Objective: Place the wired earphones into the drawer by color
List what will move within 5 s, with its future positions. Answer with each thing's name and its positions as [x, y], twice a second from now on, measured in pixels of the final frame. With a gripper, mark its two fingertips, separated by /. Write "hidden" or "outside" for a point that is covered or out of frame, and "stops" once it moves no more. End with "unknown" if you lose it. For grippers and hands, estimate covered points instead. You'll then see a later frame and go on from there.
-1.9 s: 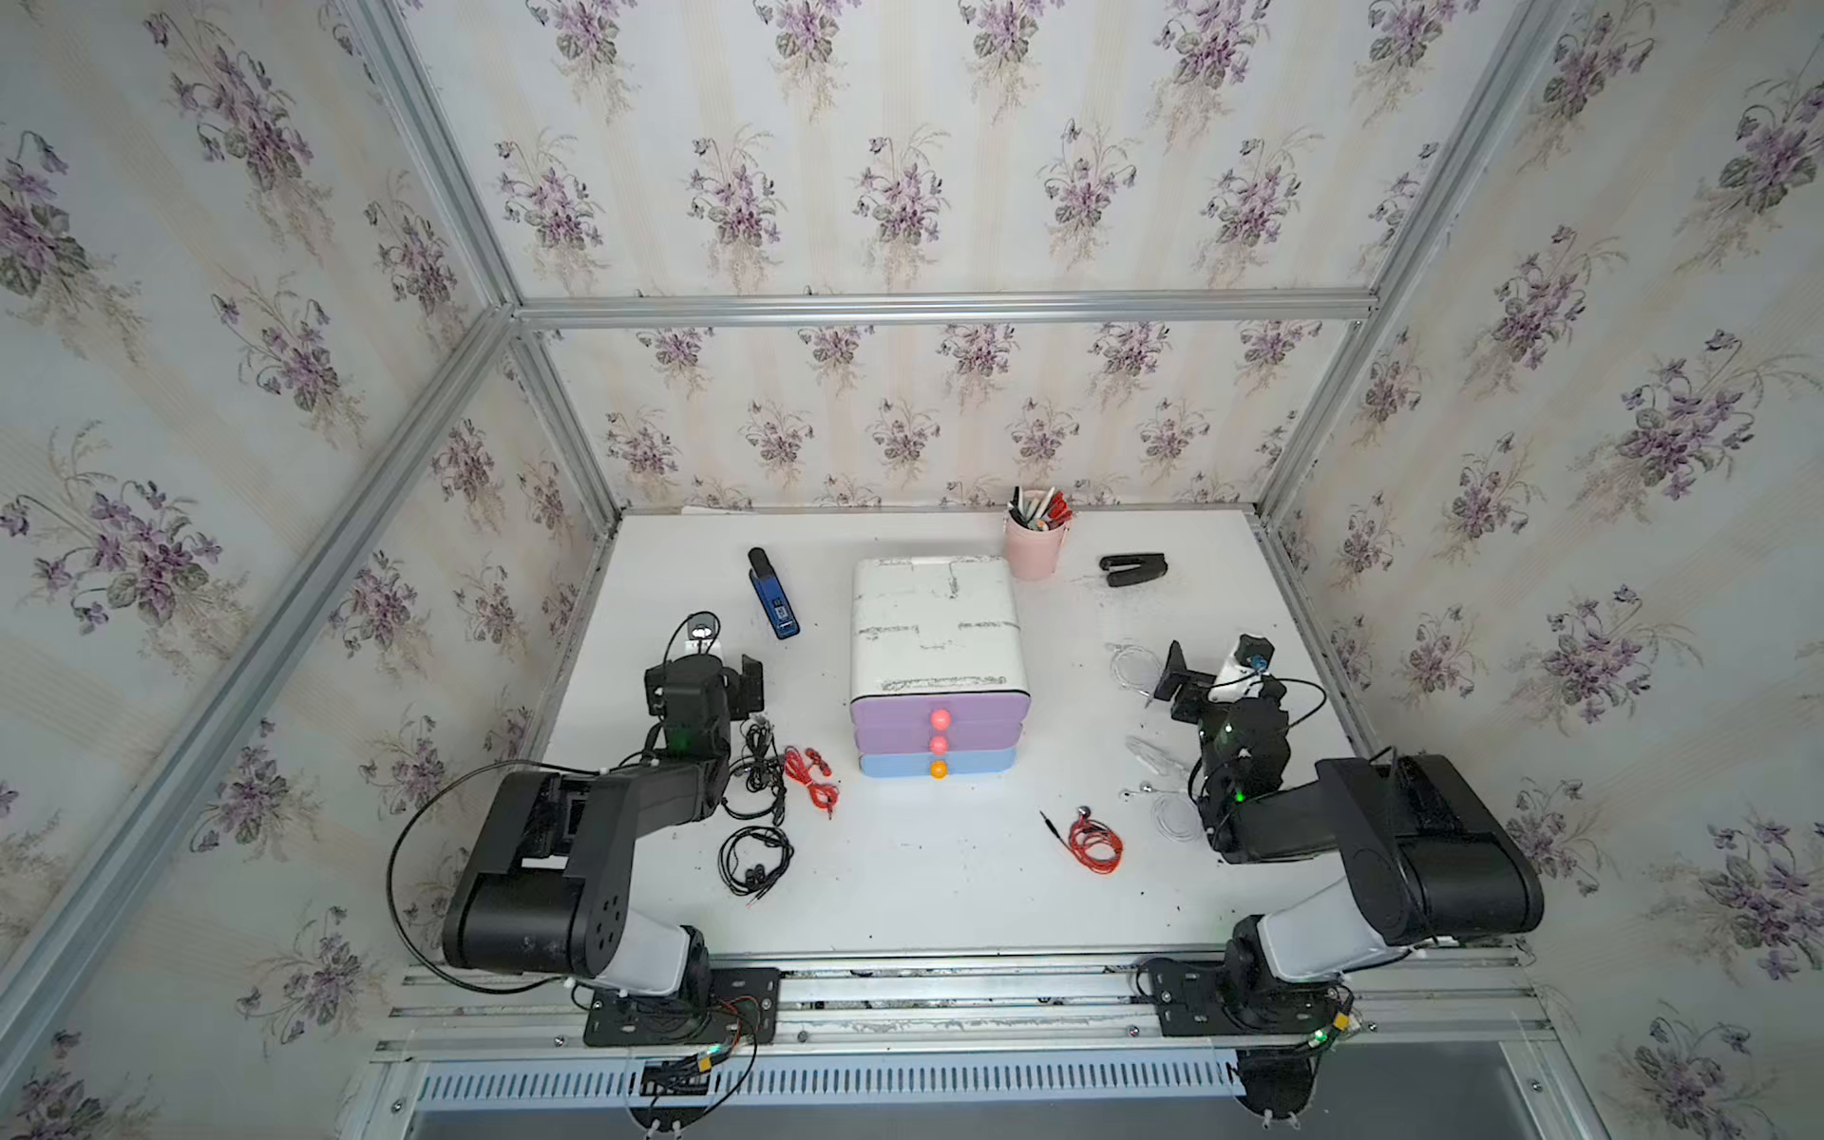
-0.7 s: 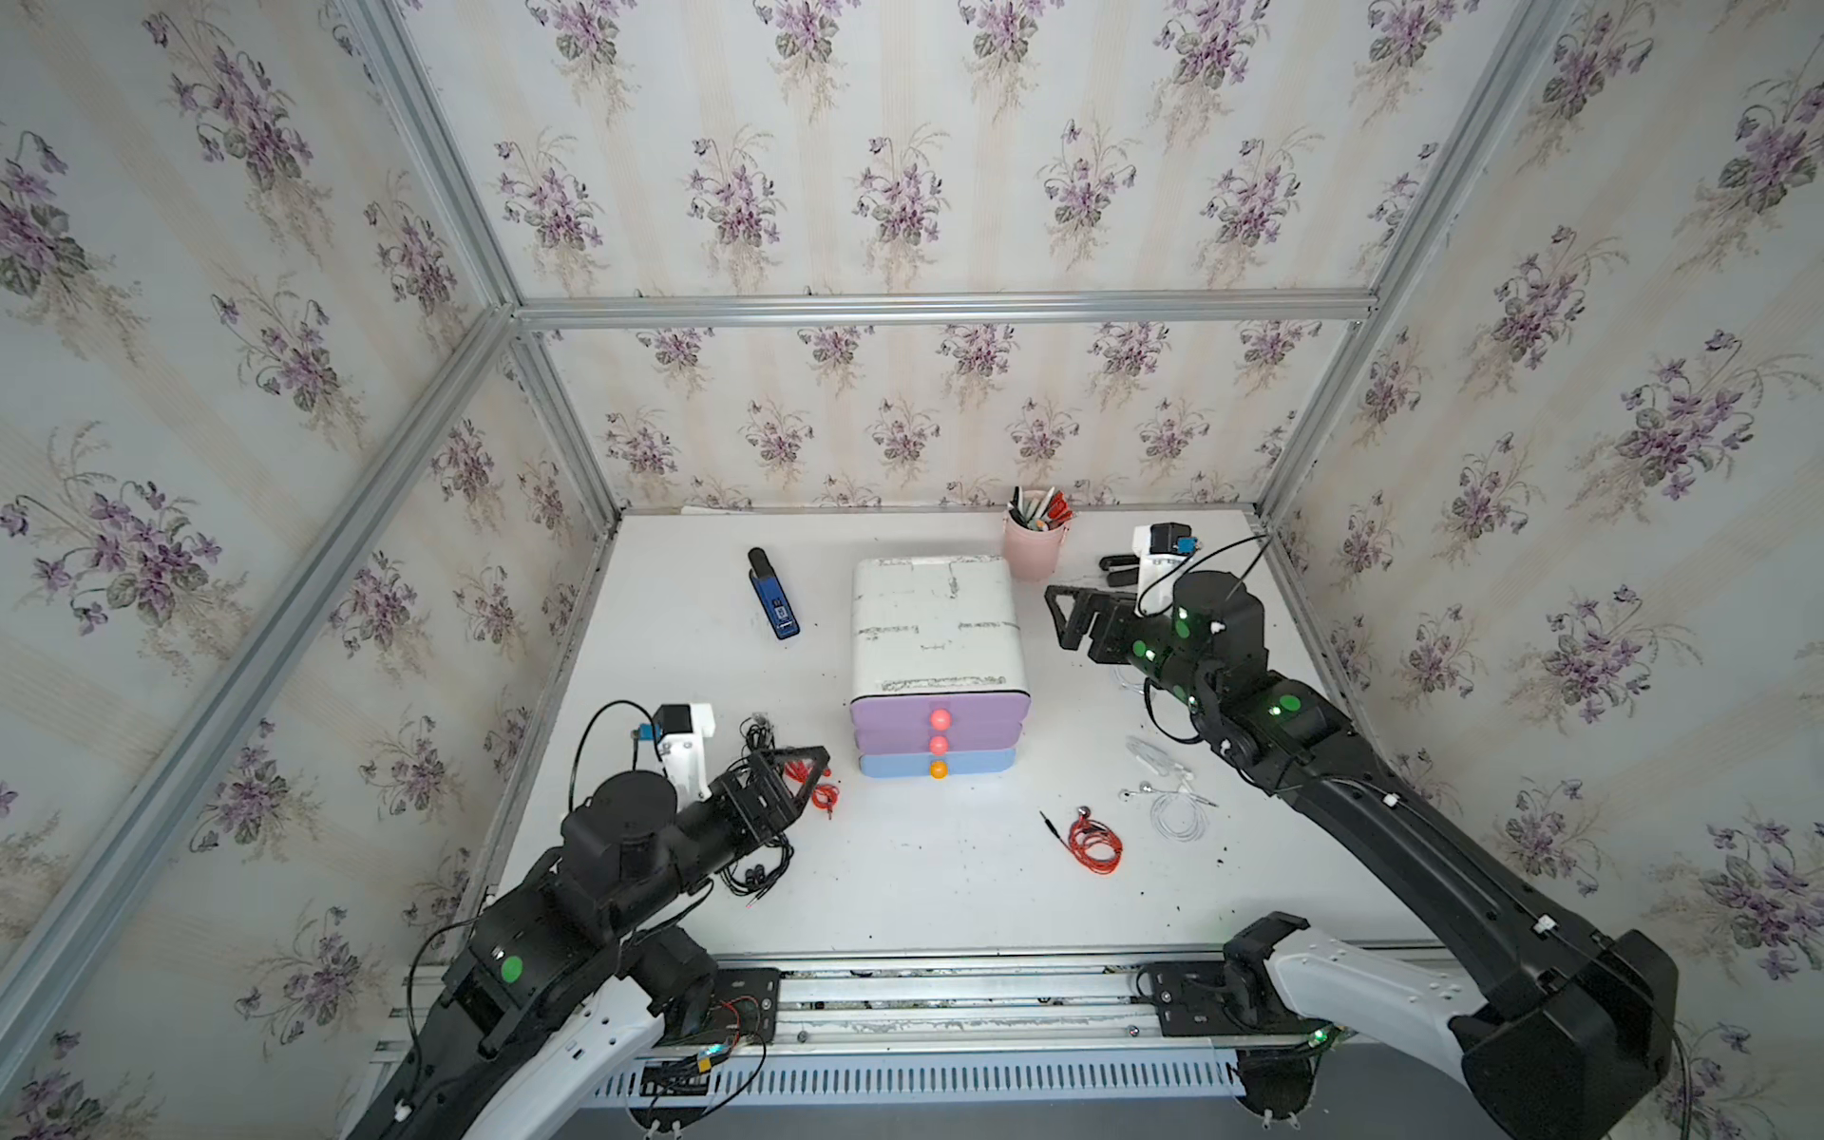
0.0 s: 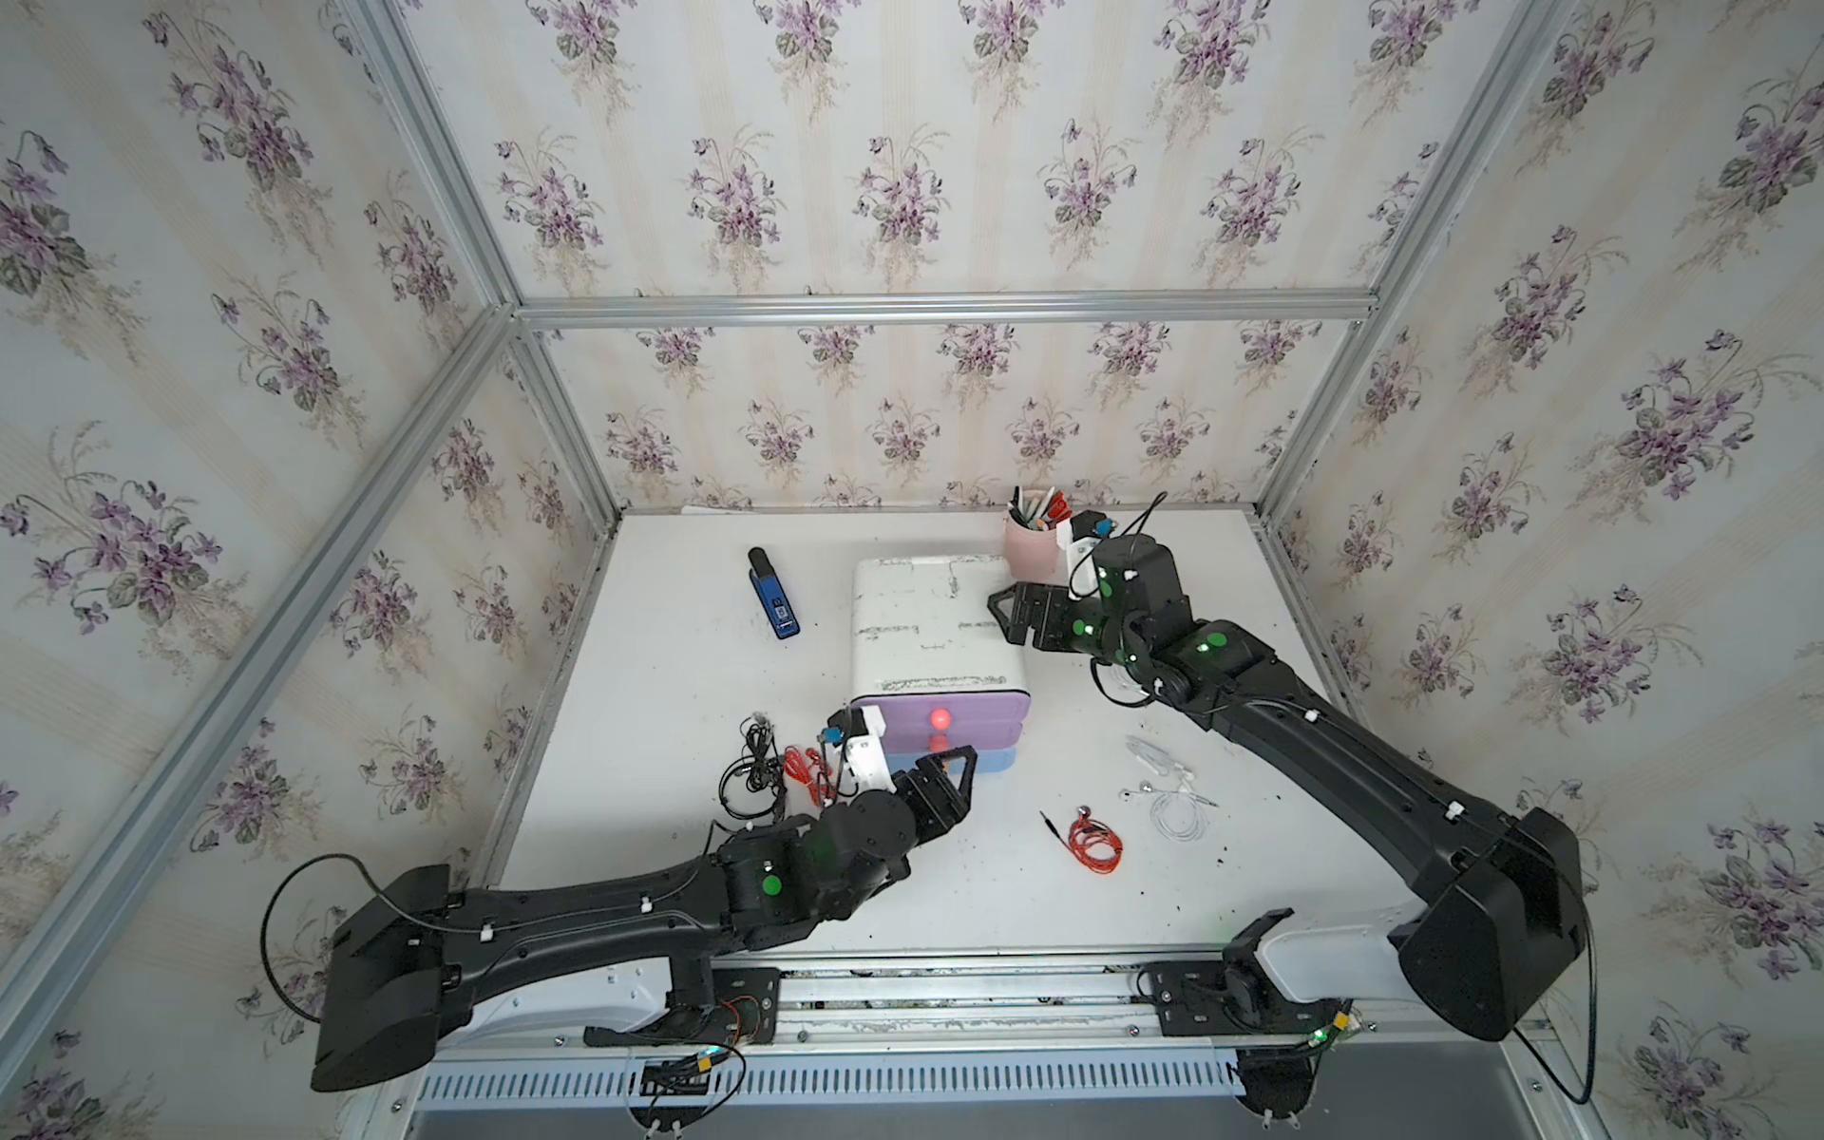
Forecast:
purple drawer with pink knob: [940, 673] [940, 673] [943, 687] [950, 739] [947, 766] stops
robot's left gripper: [937, 770]/[972, 752] [930, 724]/[954, 714] [938, 720]/[950, 715] [951, 809]/[964, 806] [945, 855]/[959, 852] [930, 854]/[981, 841] [903, 838]/[970, 837] [815, 709]/[909, 739] [770, 667]/[861, 670] [787, 698]/[870, 696] [770, 717]/[850, 709]
robot's right gripper: [990, 602]/[1048, 607] [980, 606]/[1036, 610] [964, 612]/[1019, 614] [964, 615]/[1021, 619] [963, 622]/[1021, 626] [961, 620]/[1020, 625] [1051, 582]/[1122, 598] [1108, 748]/[1171, 774] [1101, 842]/[1151, 861] [1099, 841]/[1134, 853] [1107, 851]/[1133, 859]

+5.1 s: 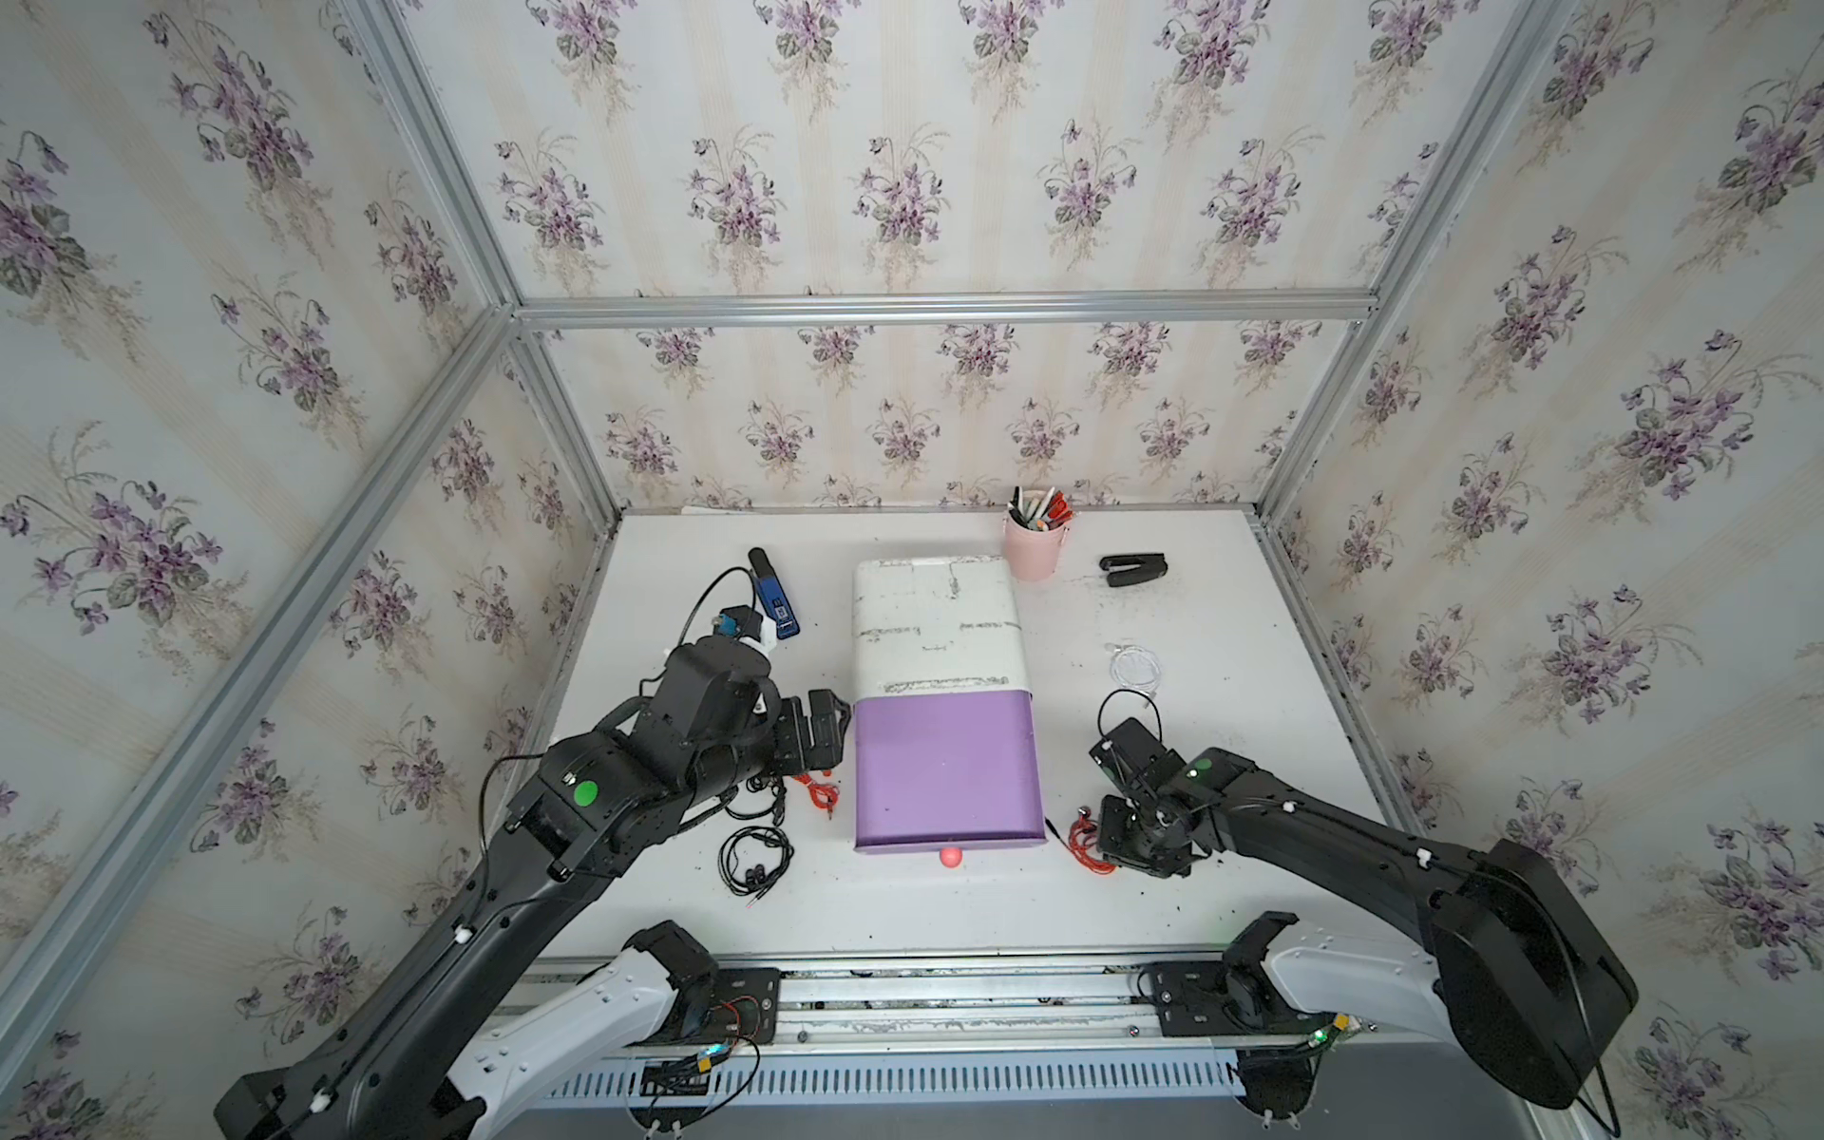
coiled red earphones: [1091, 841] [1103, 765] [1114, 690] [1003, 744] [978, 771] [979, 785] [980, 793] [981, 798] stops
bundled red earphones: [809, 778] [809, 778] [809, 778] [809, 778] [809, 778] [809, 778] [809, 778] [811, 778] [815, 778] [807, 747] [775, 744]
robot's left gripper: [767, 719]/[847, 711] [751, 736]/[831, 726] [734, 769]/[812, 751] [747, 784]/[822, 759] [768, 786]/[840, 762] [775, 796]/[842, 761] [792, 803]/[837, 764] [801, 793]/[827, 771] [810, 786]/[816, 781] [799, 744]/[807, 739] [759, 706]/[774, 698]
robot's right gripper: [1108, 851]/[1130, 858] [1121, 817]/[1124, 818] [1142, 705]/[1145, 706] [1009, 749]/[1012, 749] [987, 760]/[1010, 760] [996, 719]/[1025, 720] [1012, 725]/[1041, 725] [1018, 731]/[1046, 731] stops

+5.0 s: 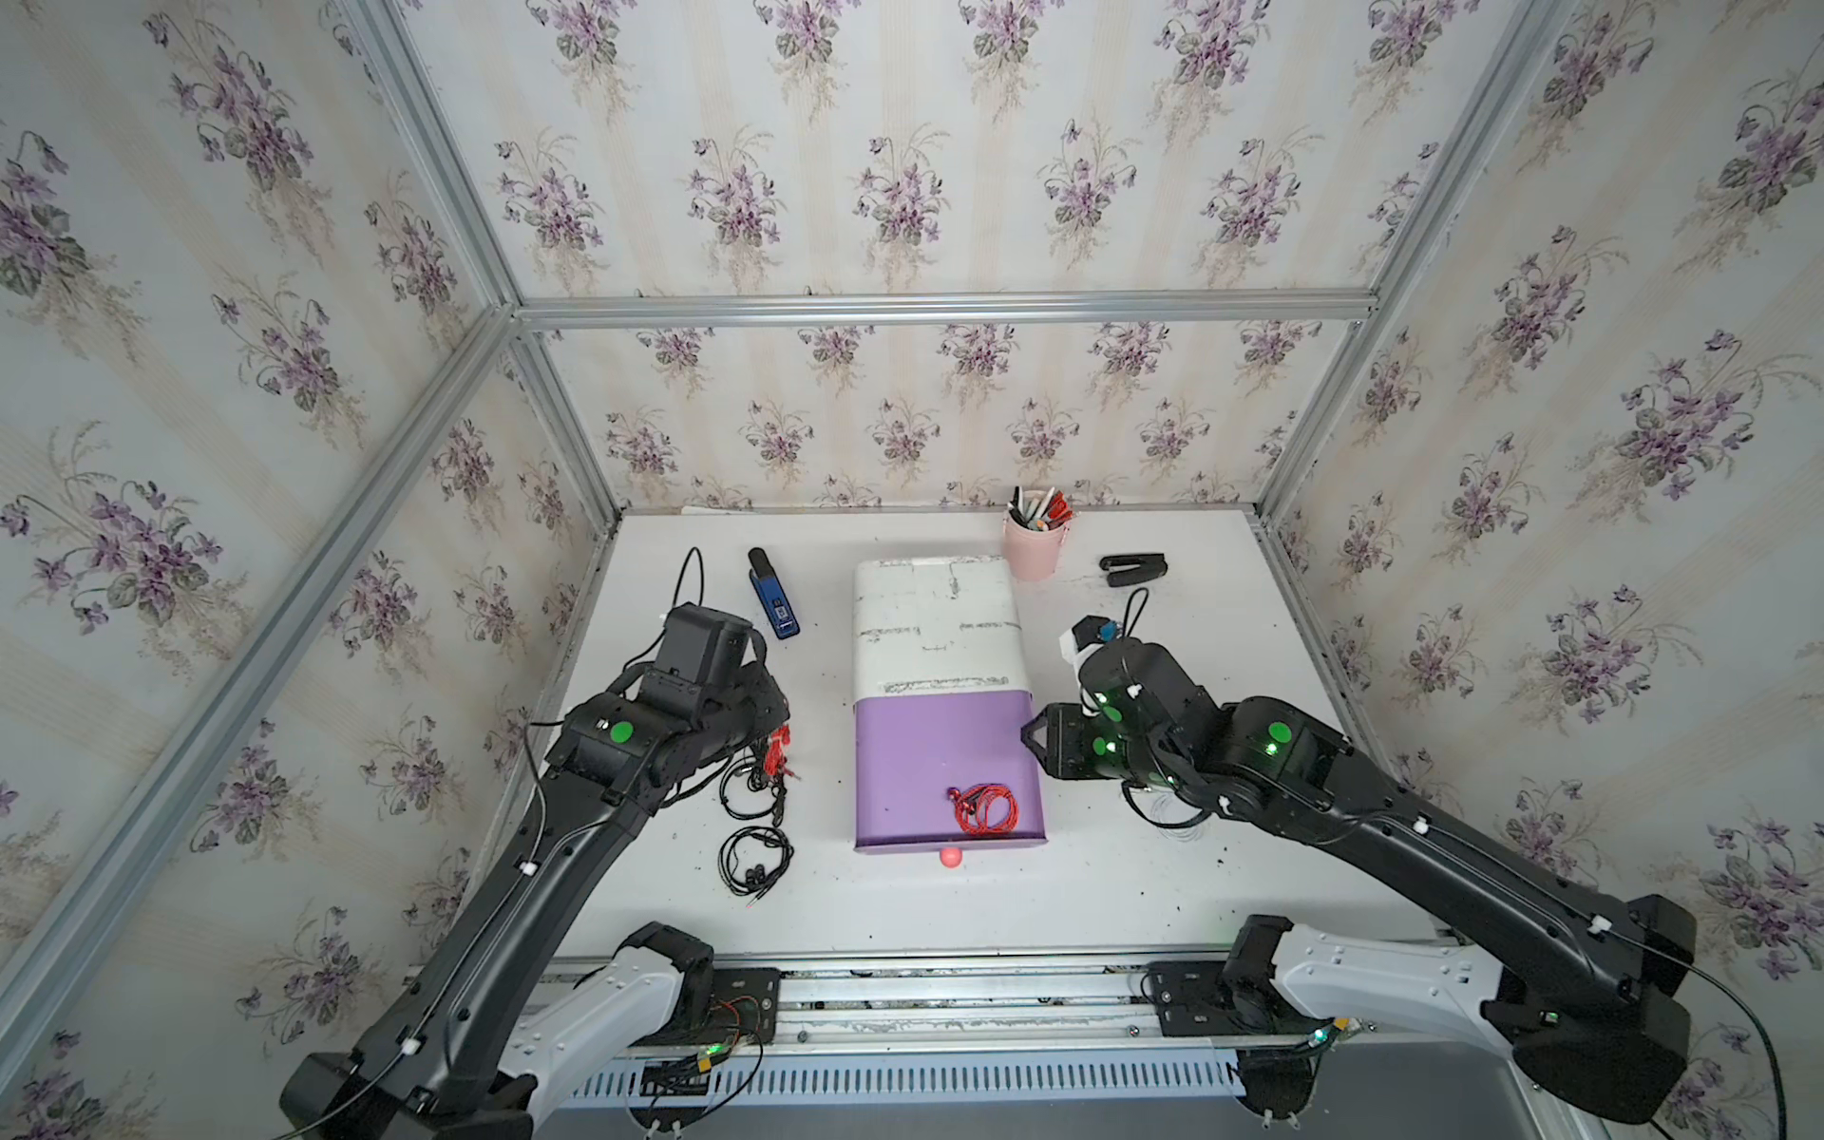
bundled red earphones: [775, 744] [802, 760] [814, 772] [815, 775] [814, 767] [812, 752] [792, 695] [903, 724] [931, 764] [929, 791] [929, 792]
robot's left gripper: [759, 706]/[774, 698] [780, 722]/[804, 711] [796, 783]/[832, 766] [806, 788]/[839, 773] [812, 787]/[829, 780] [813, 756]/[818, 754] [796, 708]/[802, 707] [892, 744]/[899, 745] [927, 768]/[934, 770] [909, 753]/[959, 760] [867, 652]/[925, 657]
robot's right gripper: [1024, 733]/[1051, 733] [1021, 732]/[1048, 733] [1013, 738]/[1040, 739] [1014, 746]/[1041, 746] [1016, 748]/[1042, 748] [1017, 749]/[1043, 749] [1024, 740]/[1050, 740] [1044, 725]/[1070, 727] [1049, 731]/[1075, 734] [1042, 731]/[1067, 734] [1005, 834]/[1012, 828]

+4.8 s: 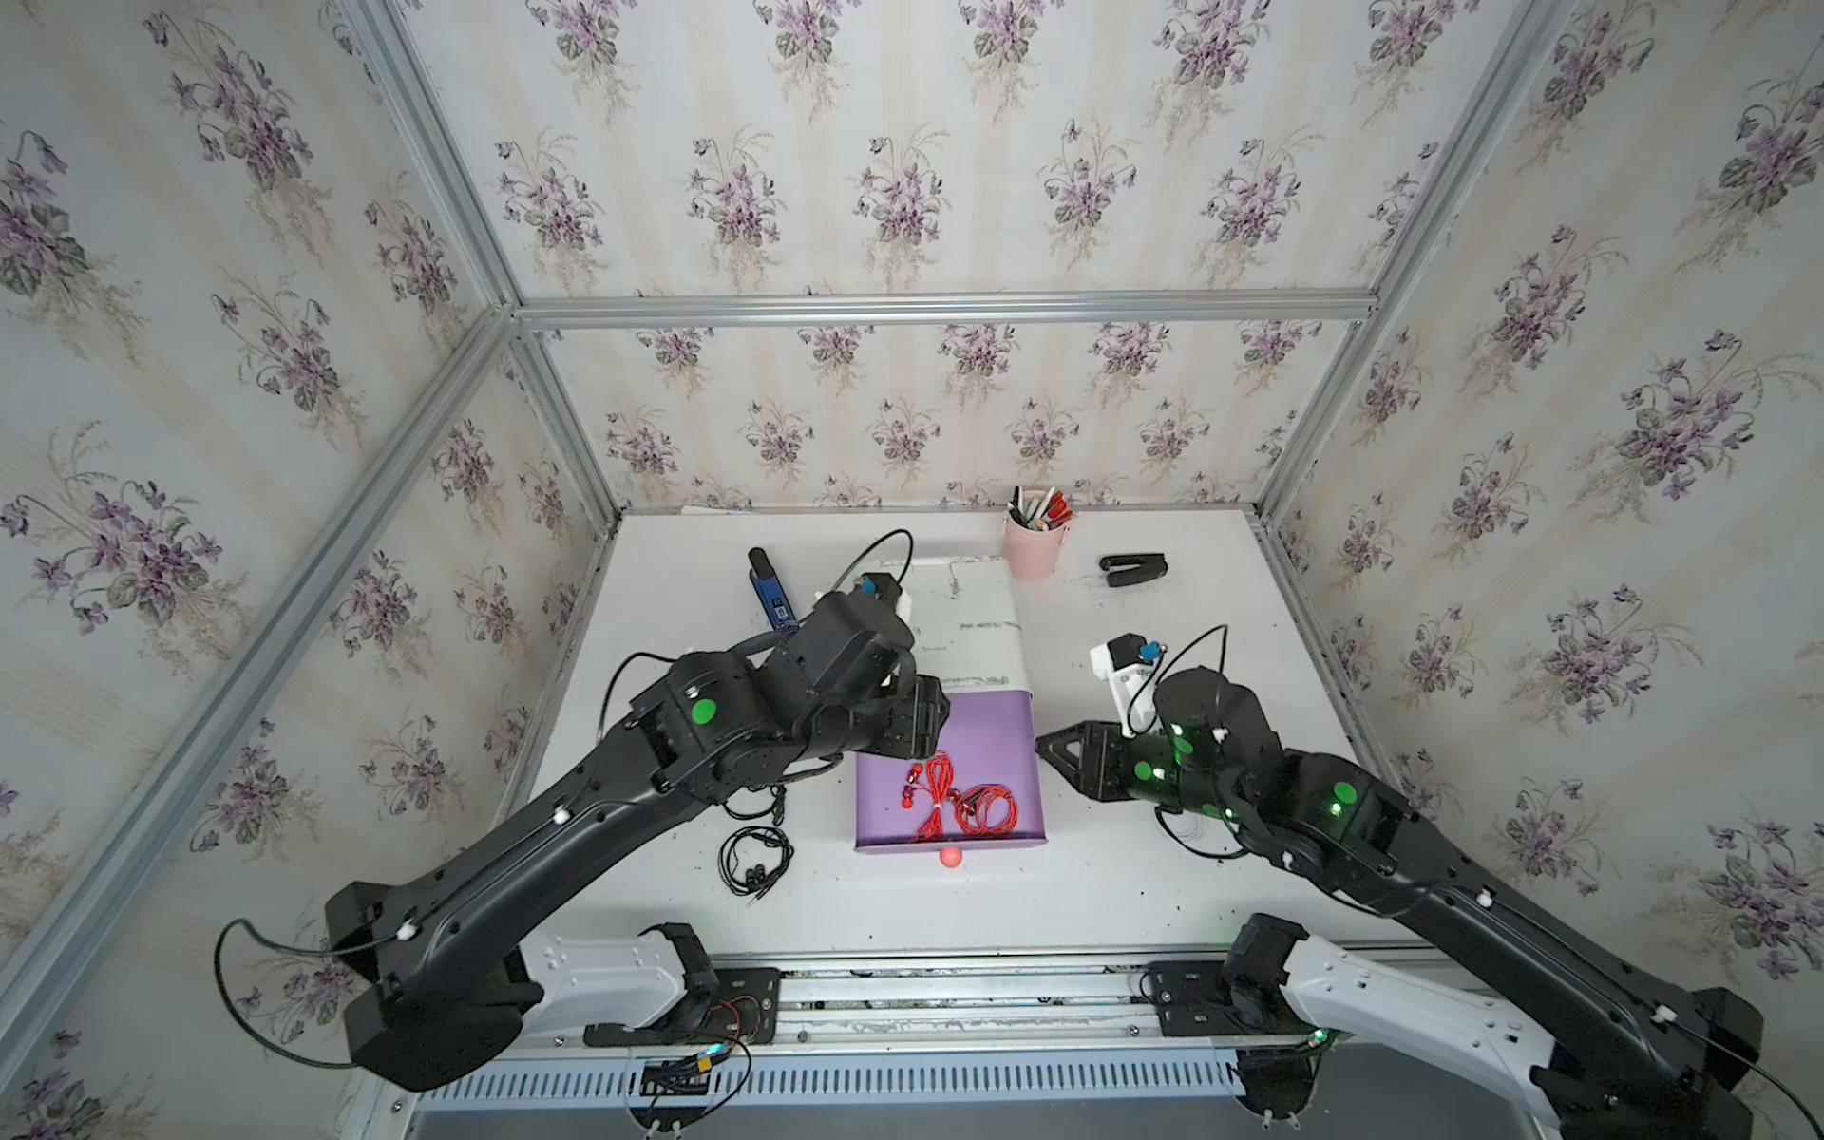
purple drawer with pink knob: [946, 769] [946, 769] [946, 769] [946, 769] [945, 765] [943, 736] [941, 700] [939, 683] [937, 675] [931, 685] [924, 693]
coiled red earphones: [983, 809] [983, 809] [983, 809] [983, 809] [982, 805] [978, 771] [973, 720] hidden hidden hidden hidden
bundled red earphones: [929, 792] [929, 792] [929, 792] [929, 792] [929, 787] [929, 749] [927, 705] hidden hidden hidden hidden
robot's left gripper: [889, 701]/[947, 708] [868, 589]/[914, 591] [897, 530]/[936, 537] [896, 534]/[933, 543] [898, 531]/[935, 540] [903, 530]/[936, 538] [905, 530]/[938, 537] [905, 530]/[938, 536] [895, 531]/[938, 538] [872, 545]/[925, 553] [848, 536]/[918, 544]
robot's right gripper: [1036, 745]/[1052, 745] [963, 918]/[970, 911] [936, 916]/[946, 908] [957, 888]/[969, 881] [962, 852]/[975, 845] [956, 806]/[970, 800] [961, 745]/[976, 741] [955, 715]/[974, 711] [954, 727]/[988, 721] [951, 775]/[983, 774] [932, 785]/[963, 787]

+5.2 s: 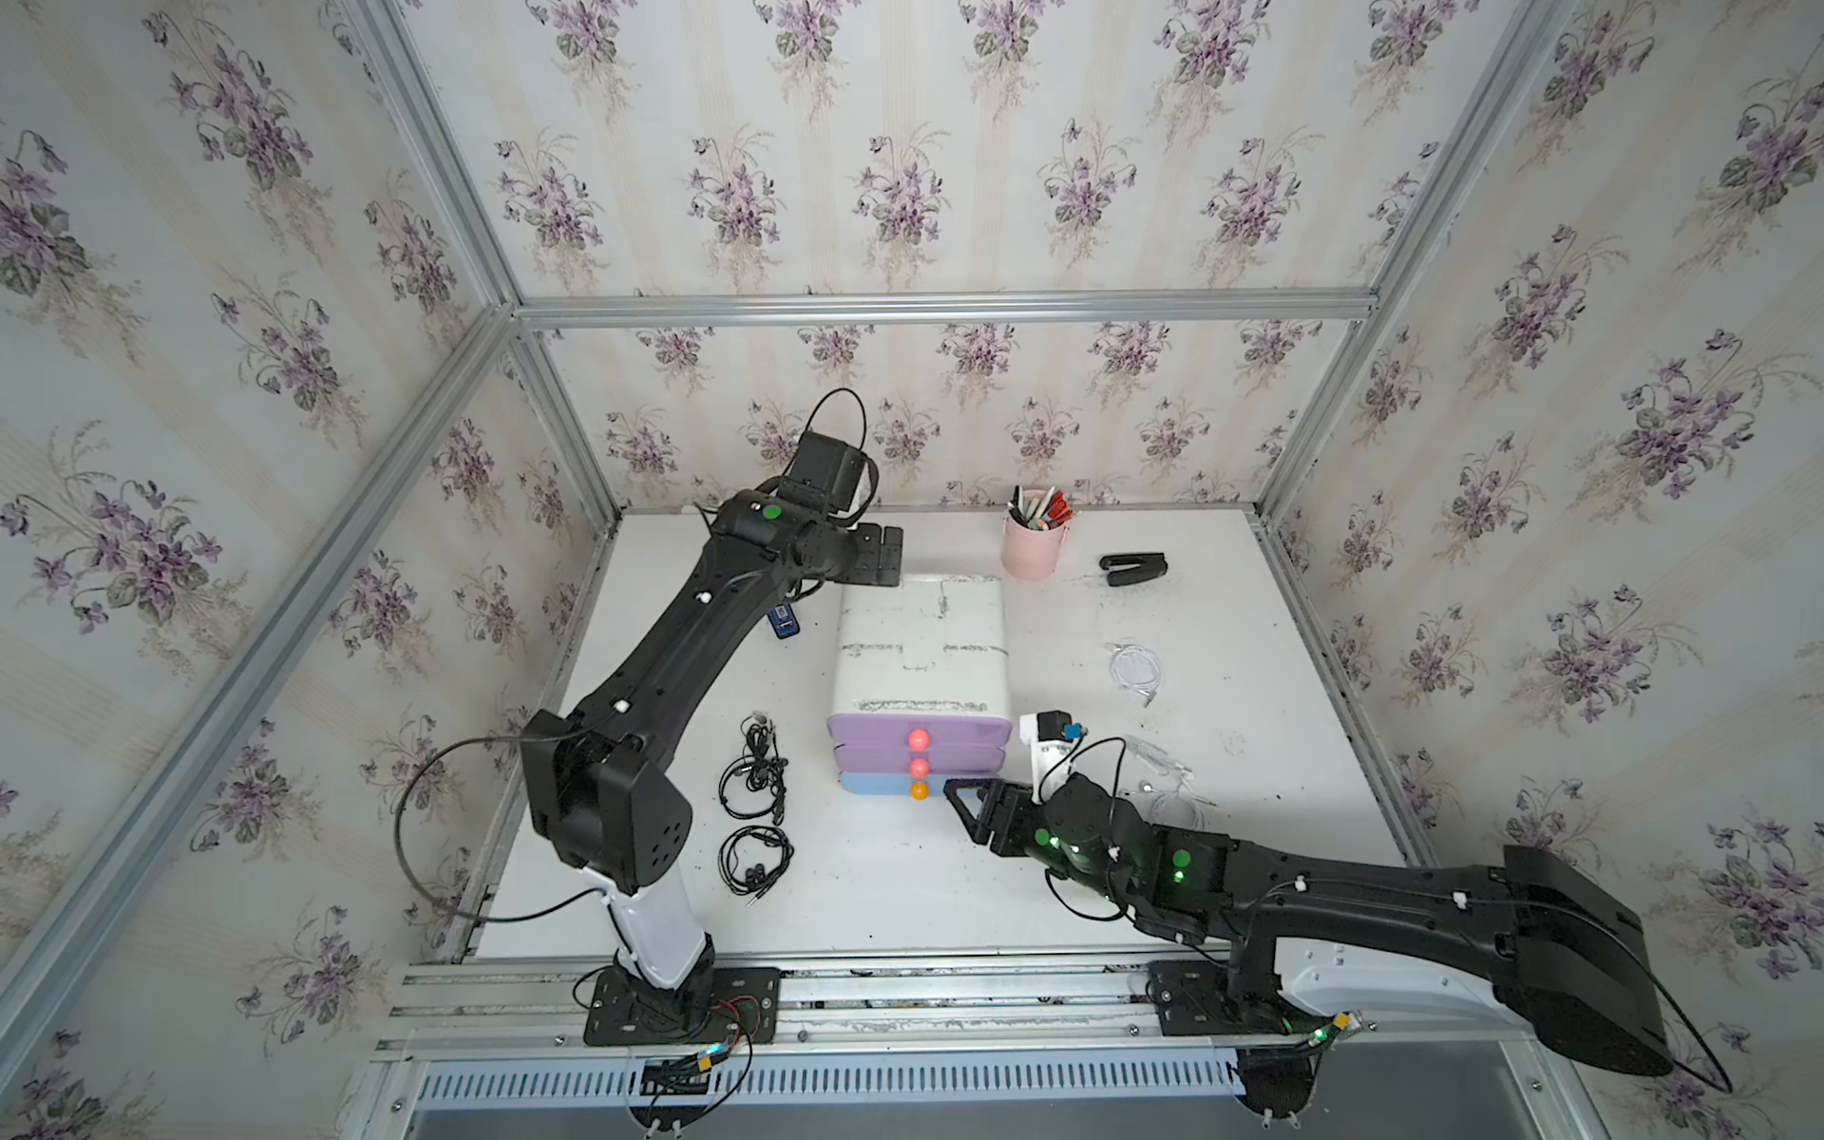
robot's left gripper: [822, 556]/[895, 561] [762, 682]/[839, 670] [792, 761]/[847, 750] [823, 748]/[878, 737] [840, 757]/[896, 753] [843, 627]/[911, 628] [864, 579]/[926, 581] [883, 569]/[940, 574] stops
robot's right gripper: [947, 785]/[978, 789] [971, 769]/[1003, 774] [979, 750]/[1011, 755] [990, 732]/[1022, 739] [1004, 744]/[1032, 751] [974, 819]/[985, 827] [944, 781]/[949, 794] [929, 757]/[933, 772] [929, 745]/[933, 760] stops

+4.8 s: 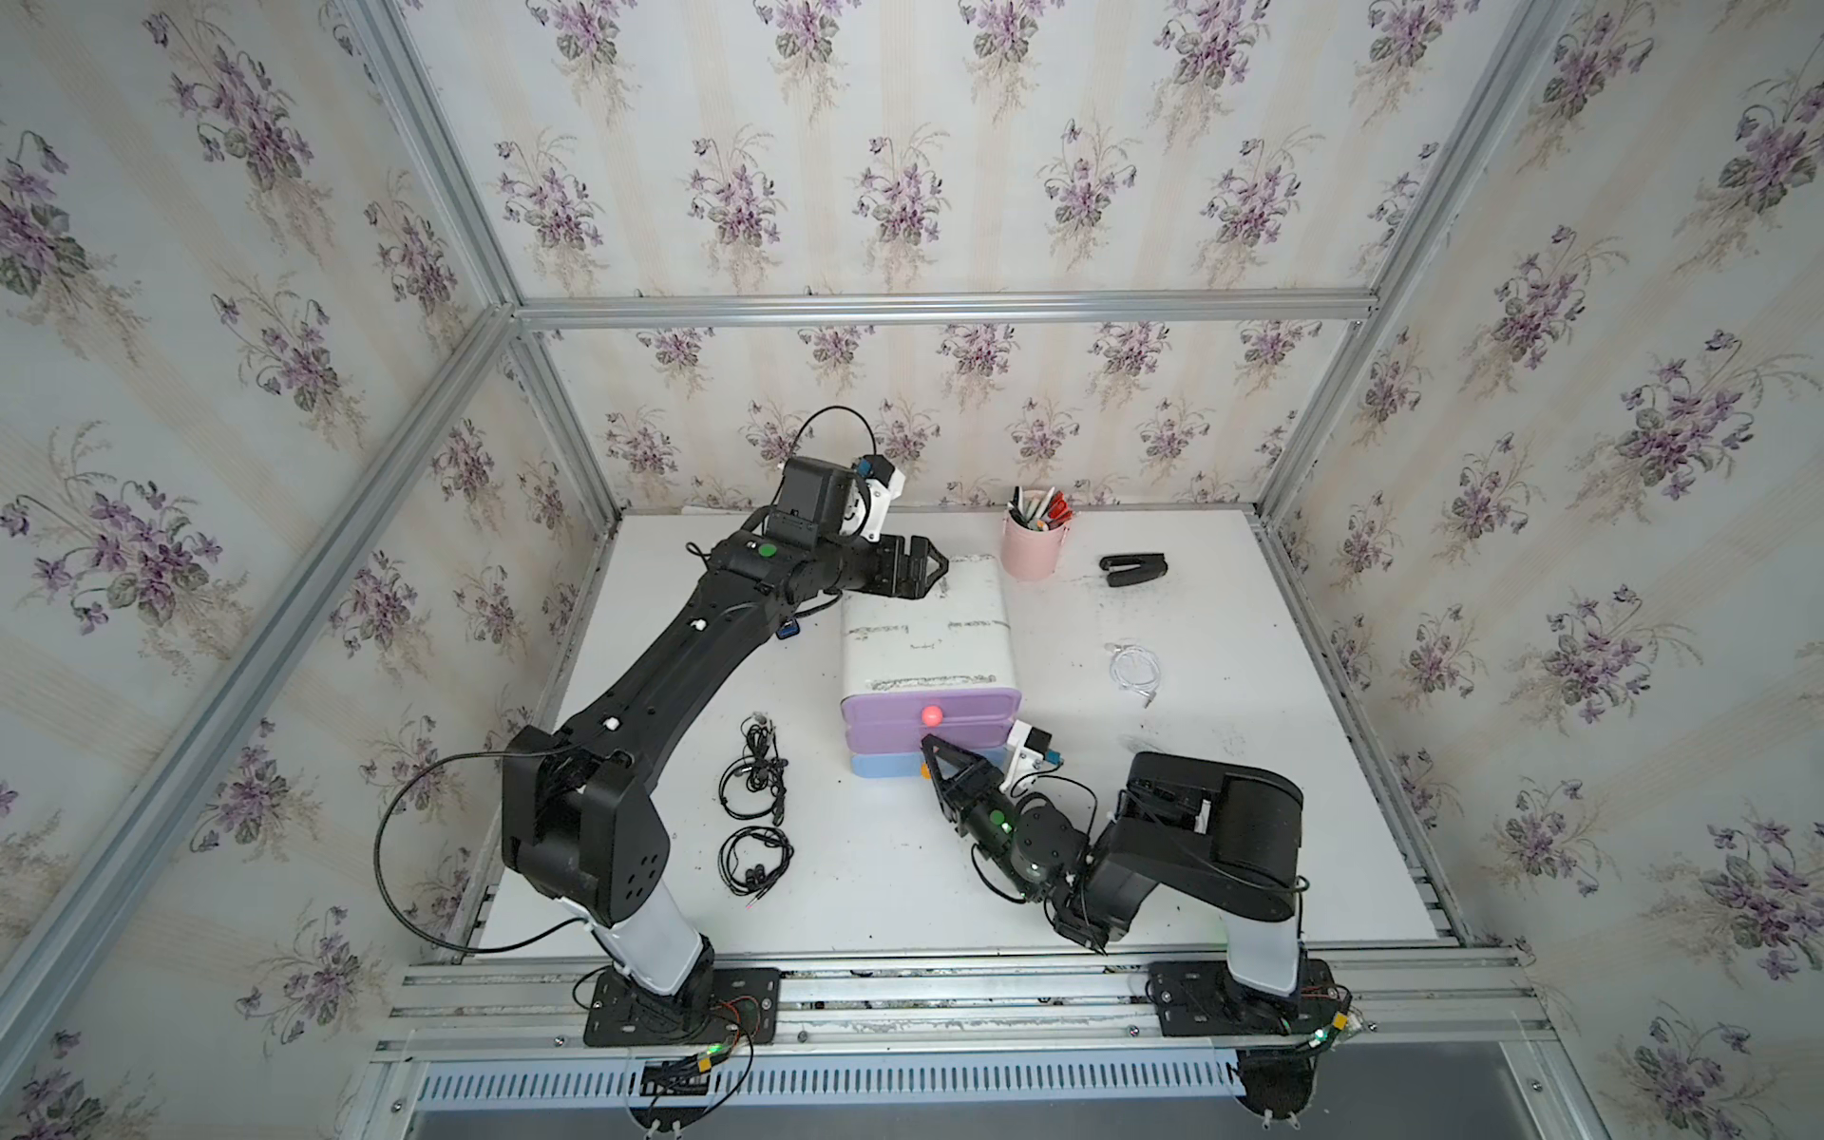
purple drawer with pink knob: [929, 698] [929, 710] [931, 743] [932, 764] [930, 778] stops
robot's left gripper: [890, 564]/[945, 570] [891, 566]/[946, 572] [889, 562]/[945, 569] [889, 564]/[945, 569] [890, 566]/[947, 572] [890, 566]/[946, 573] [886, 562]/[949, 567] [831, 553]/[902, 554] [768, 565]/[851, 571] [777, 591]/[860, 603] [794, 622]/[873, 632]
robot's right gripper: [927, 738]/[928, 746] [925, 754]/[926, 762] [931, 796]/[932, 803] [933, 829]/[934, 836] [930, 836]/[930, 846] [927, 841]/[929, 861] [944, 829]/[934, 872] [1000, 828]/[1026, 880] [1146, 699]/[1208, 750] [1111, 650]/[1183, 678] [1122, 648]/[1167, 671]

